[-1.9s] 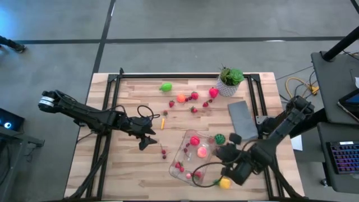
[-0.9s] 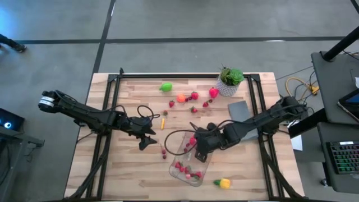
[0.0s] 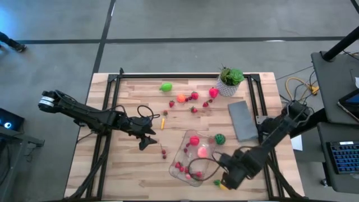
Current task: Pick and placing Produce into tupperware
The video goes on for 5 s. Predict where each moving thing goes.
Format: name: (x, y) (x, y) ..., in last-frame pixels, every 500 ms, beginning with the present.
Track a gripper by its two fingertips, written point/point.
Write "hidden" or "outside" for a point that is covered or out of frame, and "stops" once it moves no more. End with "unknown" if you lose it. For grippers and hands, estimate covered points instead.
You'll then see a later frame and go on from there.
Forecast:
robot's right gripper: (225, 176)/(228, 168) (226, 190)/(228, 181) (227, 189)/(230, 178) (223, 189)/(226, 174) (220, 193)/(222, 178) (218, 190)/(220, 176) (218, 187)/(221, 176) (217, 190)/(220, 182) (219, 187)/(223, 178) (219, 188)/(222, 175) (218, 190)/(222, 178)

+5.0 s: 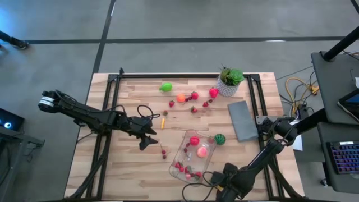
yellow toy pineapple: (219, 186) (217, 185) (217, 183) (216, 179) (216, 174) (208, 157) (197, 158) (189, 167) stops
robot's left gripper: (156, 134)/(158, 142) (156, 134)/(158, 142) (156, 134)/(158, 142) (156, 134)/(158, 142) (156, 134)/(158, 142) (156, 134)/(158, 142) (157, 134)/(158, 142) (158, 134)/(159, 142) (165, 131)/(166, 139) (165, 132)/(167, 138) (157, 142)/(155, 151)
robot's right gripper: (218, 190)/(222, 178) (216, 187)/(220, 175) (216, 187)/(221, 175) (217, 185)/(220, 178) (214, 183)/(218, 176) (207, 157)/(212, 150) (196, 154)/(201, 147) (193, 151)/(200, 141) (192, 149)/(200, 139) (205, 146)/(214, 137) (211, 145)/(221, 136)

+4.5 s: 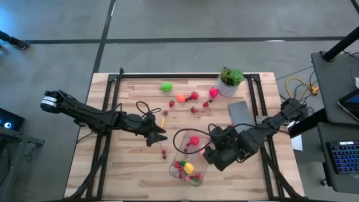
robot's left gripper: (165, 132)/(167, 138) (157, 142)/(155, 151) (165, 147)/(161, 156) (165, 148)/(160, 157) (165, 148)/(161, 155) (166, 149)/(163, 154) (165, 149)/(163, 154) (165, 150)/(164, 153) (165, 150)/(163, 153) (170, 138)/(168, 142) (191, 144)/(190, 149)
robot's right gripper: (205, 146)/(214, 137) (211, 145)/(221, 136) (212, 146)/(222, 138) (213, 147)/(223, 139) (213, 147)/(223, 139) (213, 147)/(223, 139) (213, 147)/(223, 139) (213, 147)/(223, 139) (213, 147)/(223, 139) (214, 145)/(225, 137) (225, 147)/(236, 140)

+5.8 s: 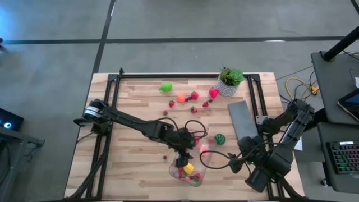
robot's left gripper: (192, 149)/(192, 158) (165, 148)/(161, 157) (163, 149)/(162, 158) (162, 146)/(161, 155) (162, 145)/(161, 154) stops
robot's right gripper: (228, 153)/(239, 144) (229, 153)/(239, 144) (233, 150)/(245, 146) (234, 148)/(240, 136) (226, 146)/(227, 134) (224, 142)/(223, 130) (221, 138)/(220, 126) (220, 142)/(219, 130) (217, 140)/(219, 128) (219, 144)/(220, 130) (218, 140)/(218, 127)

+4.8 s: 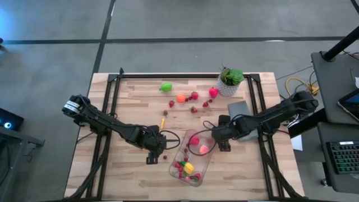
yellow toy pineapple: (187, 167) (187, 167) (191, 160) (191, 159) (191, 159) (191, 159) (191, 159) (191, 159) (191, 159) (191, 159) (192, 162)
green toy watermelon: hidden hidden hidden hidden hidden hidden hidden (212, 135) (205, 143) (198, 149) (197, 146)
red toy strawberry: (185, 174) (185, 174) (187, 169) (189, 168) (189, 167) (189, 167) (189, 167) (189, 167) (189, 167) (189, 167) (184, 171)
red cherry with stem: (186, 159) (186, 159) (192, 150) (196, 145) (197, 143) (197, 143) (197, 143) (197, 143) (197, 143) hidden hidden
robot's right gripper: (218, 142)/(218, 128) (217, 141)/(216, 128) (218, 139)/(218, 127) (217, 139)/(218, 127) (217, 138)/(218, 128) (219, 138)/(220, 129) (221, 133)/(225, 125) (212, 142)/(213, 134) (203, 153)/(203, 144) (200, 155)/(200, 144) (203, 148)/(206, 134)

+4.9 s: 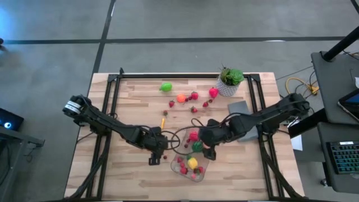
clear plastic container: (194, 154) (194, 154) (194, 154) (194, 154) (194, 154) (194, 154) (194, 154) (194, 154) (194, 155) (192, 157) (189, 163)
yellow toy pineapple: (192, 162) (192, 162) (192, 162) (192, 162) (192, 162) (192, 162) (192, 162) (192, 162) (192, 163) (191, 165) (186, 171)
green toy watermelon: (197, 146) (197, 146) (197, 146) (197, 146) (197, 146) (197, 146) (197, 146) (197, 146) (197, 147) (196, 150) (192, 157)
red toy strawberry: (184, 171) (183, 171) (182, 171) (182, 171) (182, 171) (182, 171) (182, 171) (182, 171) (181, 171) (180, 172) (176, 177)
red cherry with stem: hidden hidden (201, 139) (201, 139) (201, 139) (201, 139) (201, 139) (201, 139) (201, 140) (200, 142) (197, 149)
dark purple grape: (165, 157) hidden hidden hidden hidden (186, 147) (185, 148) (185, 149) (184, 151) (183, 152) (180, 158)
robot's left gripper: (164, 145)/(163, 154) (166, 152)/(166, 160) (166, 153)/(166, 162) (166, 155)/(166, 158) (164, 146)/(164, 148) (183, 147)/(183, 150) (188, 148)/(190, 155) (173, 139)/(175, 144) (160, 138)/(160, 138) (155, 131)/(155, 131) (155, 131)/(155, 131)
robot's right gripper: (201, 150)/(203, 137) (208, 151)/(211, 136) (210, 151)/(213, 137) (209, 151)/(213, 136) (210, 149)/(214, 135) (213, 147)/(218, 133) (218, 150)/(223, 136) (222, 125)/(229, 119) (223, 108)/(223, 108) (211, 119)/(211, 119) (200, 143)/(200, 143)

